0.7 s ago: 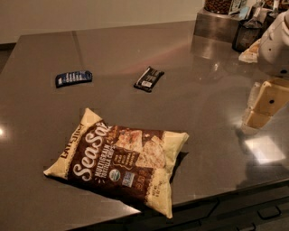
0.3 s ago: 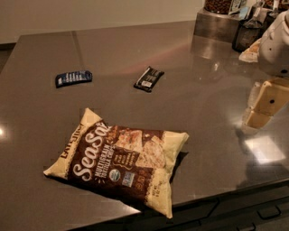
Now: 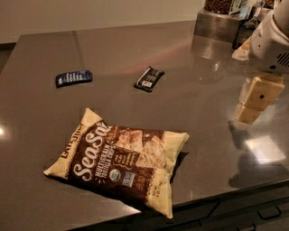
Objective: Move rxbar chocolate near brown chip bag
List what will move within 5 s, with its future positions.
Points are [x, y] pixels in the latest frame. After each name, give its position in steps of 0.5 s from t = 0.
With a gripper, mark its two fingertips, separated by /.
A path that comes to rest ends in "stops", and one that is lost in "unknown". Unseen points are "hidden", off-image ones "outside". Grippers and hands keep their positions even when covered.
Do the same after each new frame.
robot gripper: [240, 126]/[235, 56] [220, 113]/[216, 53] [199, 105]/[199, 54] [180, 98]/[183, 55] [165, 94]/[174, 58] [154, 93]/[168, 60] [148, 92]/[161, 65] [145, 92]/[154, 70] [144, 91]/[150, 73] [144, 90]/[148, 75] [144, 90]/[148, 75]

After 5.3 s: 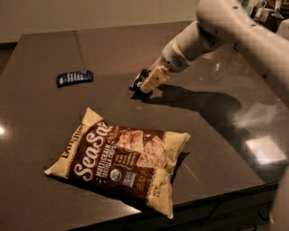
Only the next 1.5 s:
black chocolate RXBAR: [144, 81] [141, 82] [140, 88] [135, 99]
robot gripper: [144, 91]/[147, 75] [144, 93]/[147, 75] [143, 98]/[144, 79] [139, 111]/[140, 89]

